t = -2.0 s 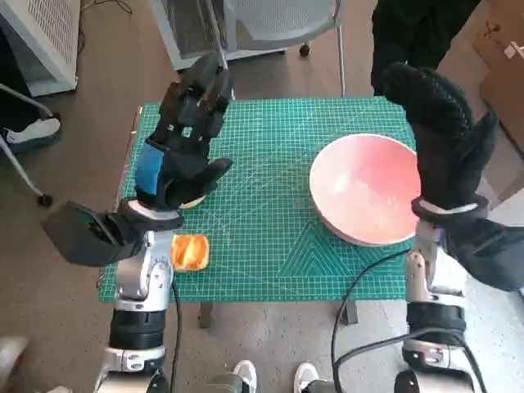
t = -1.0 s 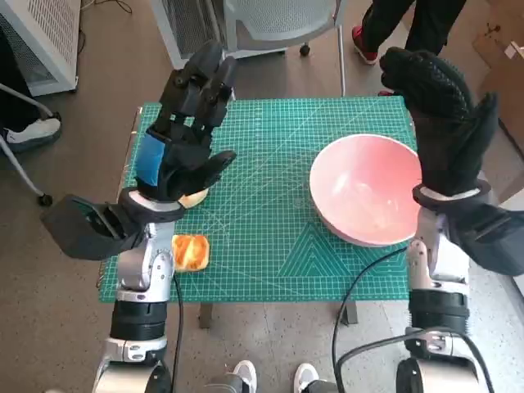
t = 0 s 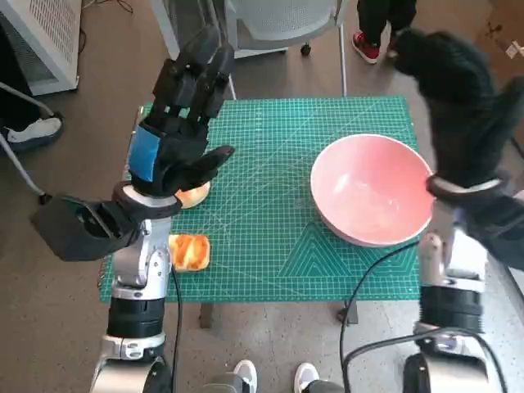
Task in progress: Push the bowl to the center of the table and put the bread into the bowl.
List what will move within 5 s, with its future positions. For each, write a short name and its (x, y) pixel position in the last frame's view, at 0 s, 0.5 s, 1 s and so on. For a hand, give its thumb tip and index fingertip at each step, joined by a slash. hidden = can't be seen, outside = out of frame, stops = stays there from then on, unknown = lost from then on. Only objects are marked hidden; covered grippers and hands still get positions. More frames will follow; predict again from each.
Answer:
pink bowl: (372, 190) (372, 190) (372, 190) (367, 189) (341, 185) (308, 183) (293, 184) stops
left robot hand: (232, 149)/(213, 29) (225, 144)/(199, 19) (226, 142)/(196, 17) (226, 142)/(193, 14) (223, 145)/(187, 16) (211, 152)/(175, 28) (204, 155)/(163, 35) (192, 159)/(148, 41) (182, 169)/(140, 49) (177, 204)/(157, 98) (173, 245)/(179, 158)
right robot hand: (520, 79)/(403, 36) outside outside (509, 142)/(473, 124) (446, 136)/(410, 134) (410, 124)/(376, 126) (396, 108)/(360, 110) (447, 69)/(395, 63) (511, 55)/(442, 20) (522, 58)/(444, 16) (522, 65)/(435, 20)

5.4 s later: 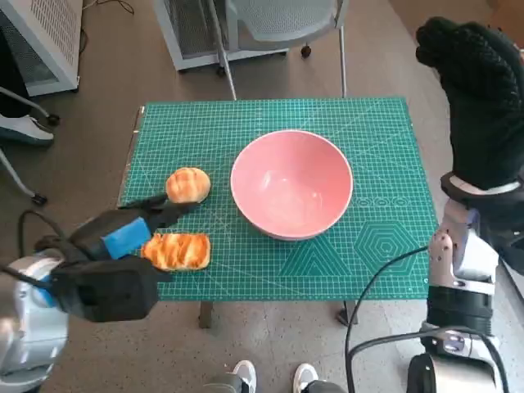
oblong golden bread: (174, 252) (174, 252) (174, 251) (180, 242) (210, 200) (237, 177) (260, 185) (284, 192) (294, 194) stops
left robot hand: (170, 278)/(196, 205) (170, 275)/(197, 215) (170, 272)/(197, 224) (175, 262)/(204, 221) (196, 220)/(237, 174) (218, 195)/(265, 144) (241, 194)/(287, 143) (264, 193)/(308, 142) (255, 191)/(294, 133) (225, 186)/(255, 118) (195, 182)/(216, 104)
right robot hand: (522, 70)/(428, 23) (522, 70)/(430, 23) (522, 71)/(431, 24) (522, 76)/(432, 26) (522, 94)/(430, 36) (522, 108)/(430, 45) (522, 117)/(431, 53) (522, 126)/(433, 61) (522, 125)/(431, 63) (522, 118)/(428, 61) (522, 111)/(425, 58)

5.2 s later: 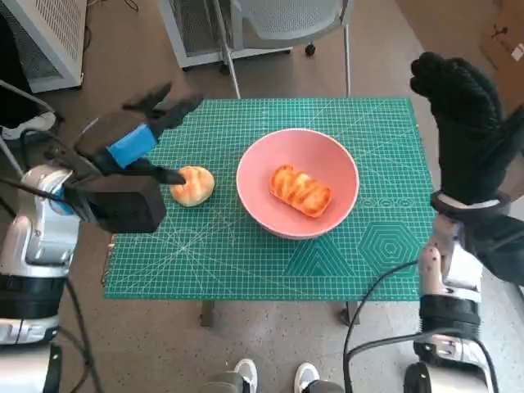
round bread bun: (187, 188) (187, 188) (187, 188) (187, 188) (187, 188) (181, 170) (194, 128) (255, 127) (296, 154) (304, 160) (310, 164)
left robot hand: (183, 180)/(201, 98) (182, 188)/(204, 120) (180, 195)/(208, 141) (185, 198)/(212, 159) (192, 200)/(215, 177) (188, 185)/(208, 167) (203, 149)/(222, 124) (262, 148)/(285, 124) (298, 174)/(330, 153) (296, 179)/(331, 138) (285, 171)/(319, 101)
right robot hand: (522, 108)/(424, 57) (521, 105)/(420, 57) (519, 103)/(416, 57) (520, 110)/(421, 57) (522, 119)/(429, 57) (522, 120)/(431, 58) (522, 120)/(430, 57) (522, 118)/(427, 59) (522, 127)/(432, 61) (522, 131)/(444, 60) (522, 126)/(450, 53)

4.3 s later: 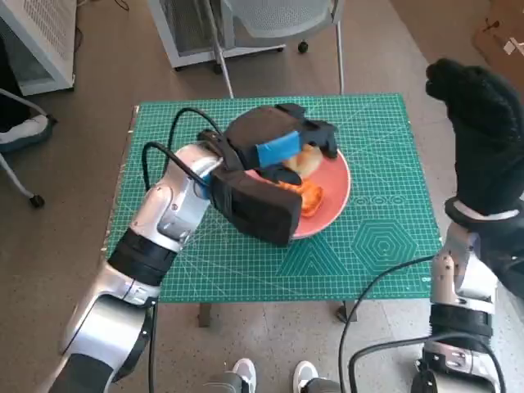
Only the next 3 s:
round bread bun: (300, 159) (311, 163) (309, 165) stops
left robot hand: (299, 181)/(332, 154) (291, 175)/(330, 115) (277, 164)/(304, 81) (254, 153)/(263, 43) (240, 152)/(239, 33) (238, 158)/(232, 41) (235, 159)/(228, 43)
right robot hand: (522, 133)/(438, 64) (522, 127)/(453, 53) (522, 124)/(445, 53) (522, 106)/(436, 44) (515, 83)/(420, 34) (501, 68)/(401, 28) (490, 68)/(392, 29)

